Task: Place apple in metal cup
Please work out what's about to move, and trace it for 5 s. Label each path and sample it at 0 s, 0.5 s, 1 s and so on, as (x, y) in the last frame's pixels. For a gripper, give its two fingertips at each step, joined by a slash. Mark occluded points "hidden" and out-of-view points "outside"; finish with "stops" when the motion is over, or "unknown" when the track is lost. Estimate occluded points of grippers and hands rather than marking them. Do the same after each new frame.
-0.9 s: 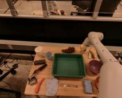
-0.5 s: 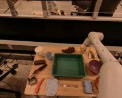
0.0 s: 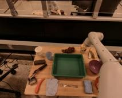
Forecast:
robot's right gripper: (82, 50)/(84, 41) (82, 50)/(84, 41) (82, 50)/(84, 41) (82, 50)/(84, 41) (82, 50)/(84, 41) (82, 50)/(84, 41) (82, 50)/(84, 41) (82, 50)/(85, 41) (83, 50)/(86, 41) (84, 49)/(88, 40) (85, 49)/(89, 40)

